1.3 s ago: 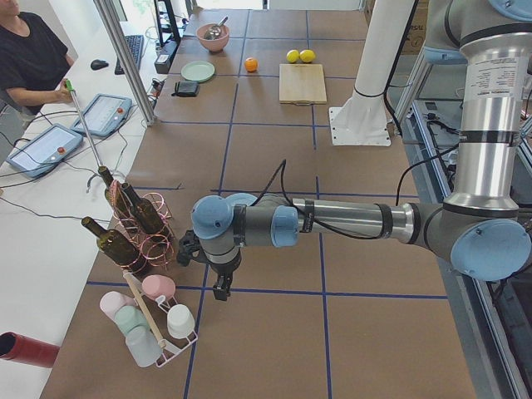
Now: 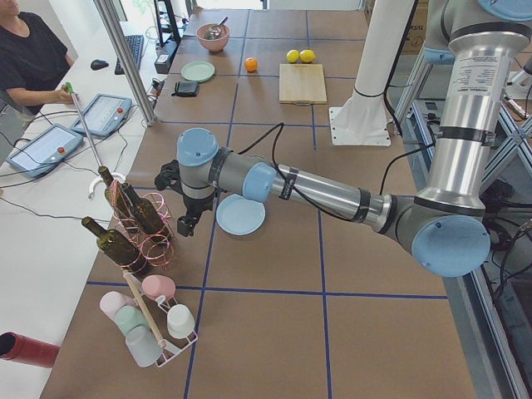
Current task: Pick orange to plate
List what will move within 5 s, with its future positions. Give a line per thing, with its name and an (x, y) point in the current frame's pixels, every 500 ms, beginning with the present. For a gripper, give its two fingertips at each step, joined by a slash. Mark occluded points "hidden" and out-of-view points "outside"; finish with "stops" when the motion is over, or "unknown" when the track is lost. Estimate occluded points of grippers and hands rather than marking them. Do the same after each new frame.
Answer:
light blue plate: (240, 214) (240, 214) (240, 214) (240, 214) (240, 214) (240, 214) (240, 214) (240, 214) (240, 214) (239, 210) (229, 188)
robot's left gripper: (190, 233)/(209, 210) (197, 213)/(215, 193) (205, 220)/(217, 198) (217, 241)/(223, 220) (227, 241)/(230, 220) (231, 243)/(234, 223) (233, 244)/(236, 224) (235, 244)/(238, 224) (236, 240)/(238, 230) (237, 231)/(237, 231) (233, 212)/(233, 212)

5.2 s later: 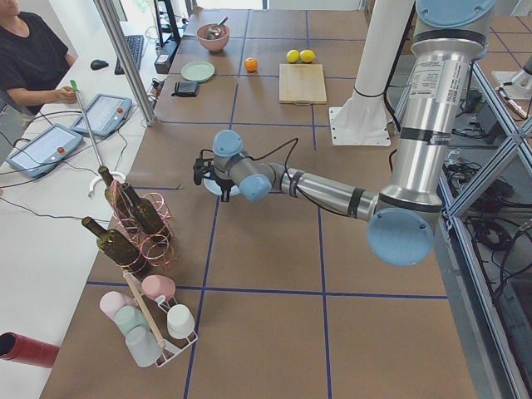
light blue plate: (225, 179) (233, 157) (240, 135) (247, 119) (250, 125) stops
robot's left gripper: (226, 197)/(226, 196) (222, 149)/(222, 149) (248, 127)/(248, 126) (254, 131)/(253, 130) (254, 137)/(251, 125) (239, 140)/(238, 123) (232, 137)/(232, 120) stops
robot's right gripper: outside (255, 5)/(256, 1) (252, 13)/(254, 9) (251, 21)/(253, 17) (252, 28)/(254, 23) (250, 41)/(252, 35) (251, 55)/(251, 48) (253, 65)/(253, 57) stops

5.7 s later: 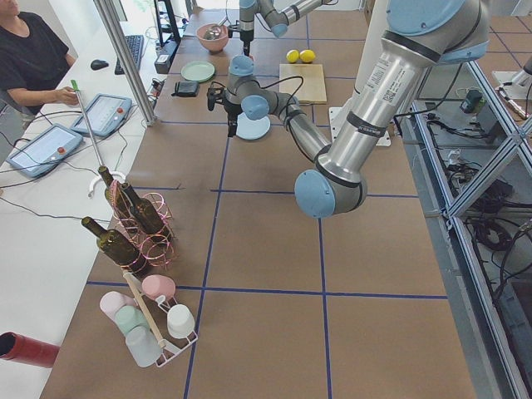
robot's left gripper: (230, 137)/(230, 120) (222, 141)/(224, 123) (211, 154)/(218, 138) (208, 159)/(217, 142) (208, 159)/(217, 143) (209, 173)/(219, 156) (199, 194)/(210, 175) (187, 227)/(205, 207) (211, 279)/(228, 253) (227, 291)/(241, 263) (226, 292)/(239, 264)
robot's right gripper: (247, 64)/(247, 58) (238, 69)/(241, 64) (239, 94)/(243, 89) (241, 123)/(245, 116) (244, 125)/(249, 115) (244, 104)/(248, 93) (243, 62)/(244, 53) (244, 25)/(243, 18) (255, 6)/(254, 0) outside outside

